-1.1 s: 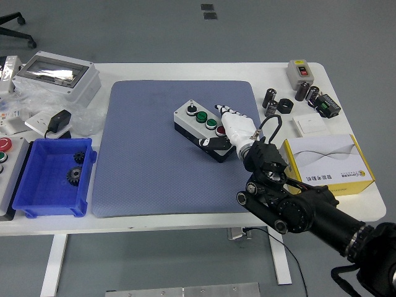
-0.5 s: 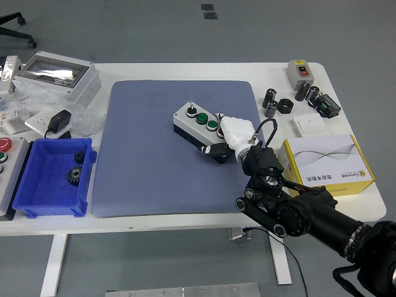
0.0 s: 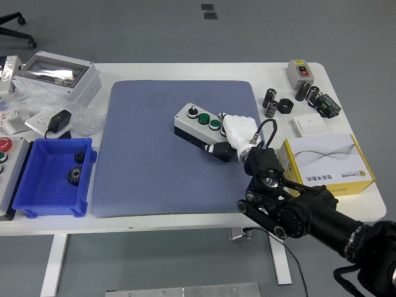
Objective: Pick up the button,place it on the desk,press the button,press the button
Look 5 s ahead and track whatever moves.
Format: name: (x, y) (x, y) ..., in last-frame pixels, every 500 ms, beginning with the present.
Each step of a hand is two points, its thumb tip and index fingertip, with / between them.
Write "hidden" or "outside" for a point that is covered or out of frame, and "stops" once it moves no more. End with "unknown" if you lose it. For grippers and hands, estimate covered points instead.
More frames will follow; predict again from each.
grey push-button control box: (205, 132) (181, 129) (155, 169) (167, 167) (175, 163) (176, 162) (177, 165) (177, 163) (177, 161) (180, 157) (180, 157)
white five-fingered robot hand: (203, 147)/(218, 116) (179, 145)/(196, 113) (160, 186)/(160, 147) (173, 184)/(170, 145) (180, 181)/(178, 144) (182, 179)/(178, 143) (181, 182)/(179, 145) (181, 180)/(179, 139) (183, 178)/(179, 137) (186, 168)/(182, 127) (198, 150)/(192, 105)
human hand on the left: outside outside outside (39, 47)/(34, 51) (55, 53)/(48, 56) outside outside outside outside outside outside
human hand on the right: outside outside (79, 5)/(81, 9) (160, 9)/(163, 13) (162, 46)/(165, 51) (175, 56)/(179, 63) (141, 43)/(137, 50) (62, 22)/(58, 28) outside outside outside

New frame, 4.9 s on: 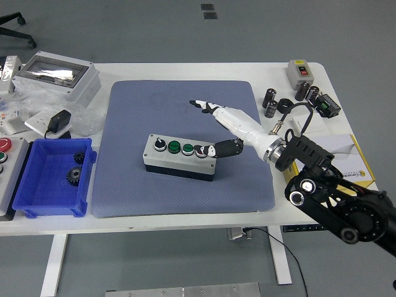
white five-fingered robot hand: (194, 148)/(190, 102) (211, 157)/(200, 114) (216, 153)/(204, 137) (214, 143)/(203, 139) (213, 127)/(201, 122) (237, 122)/(229, 112) (222, 151)/(240, 118) (215, 166)/(231, 137) (220, 160)/(241, 118) (233, 134)/(259, 90) (251, 118)/(279, 83)

